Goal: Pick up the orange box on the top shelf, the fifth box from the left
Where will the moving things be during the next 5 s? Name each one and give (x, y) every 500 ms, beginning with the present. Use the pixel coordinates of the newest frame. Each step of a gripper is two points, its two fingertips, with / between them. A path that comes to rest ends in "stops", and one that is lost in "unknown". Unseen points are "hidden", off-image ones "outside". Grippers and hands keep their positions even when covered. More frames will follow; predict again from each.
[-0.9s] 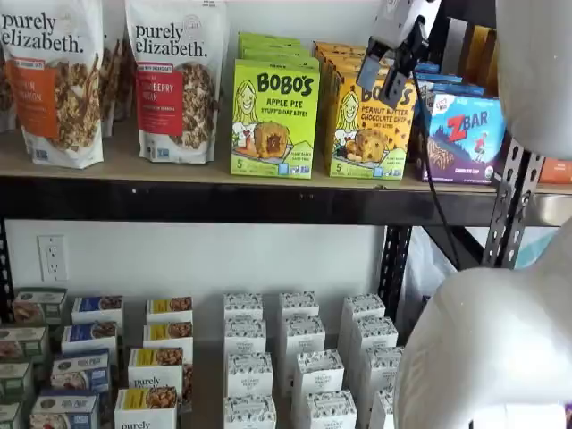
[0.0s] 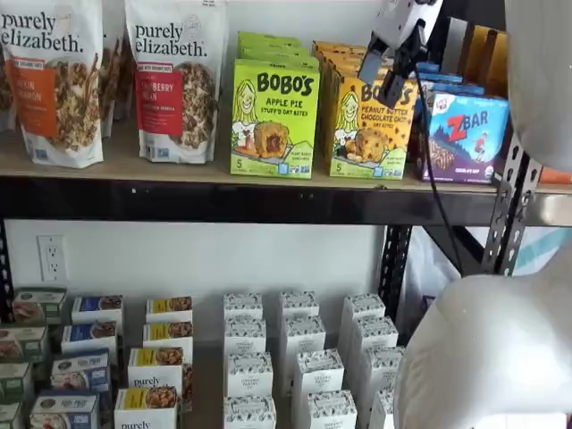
robot gripper: (366, 81)/(386, 105) (366, 61)/(382, 89) (362, 63)/(377, 92) (358, 65)/(373, 95) (355, 68)/(370, 99) (359, 74)/(373, 107) (362, 81)/(376, 115) (364, 82)/(378, 115) (364, 82)/(378, 114) (363, 86)/(377, 116) (362, 89)/(375, 119)

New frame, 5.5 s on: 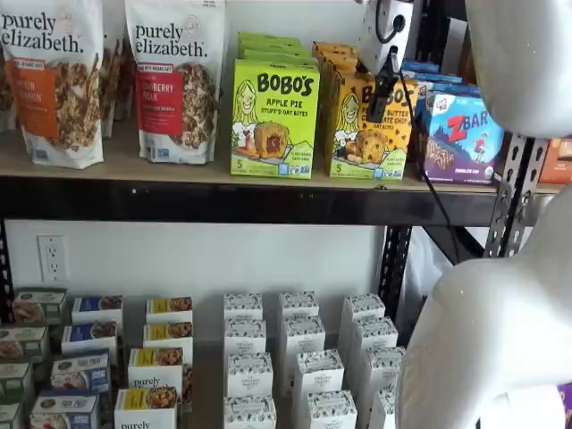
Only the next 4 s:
orange Bobo's peanut butter chocolate chip box: (371, 125) (371, 126) (373, 126) (372, 125) (370, 124) (369, 120) (370, 116) (380, 115) (392, 120)
robot gripper: (361, 92)/(374, 121) (364, 102)/(372, 122) (366, 108)/(371, 122) (364, 107)/(368, 121) (361, 105)/(366, 119) (361, 102)/(366, 115) (363, 98)/(368, 111) (371, 97)/(376, 110) (383, 101)/(388, 115)

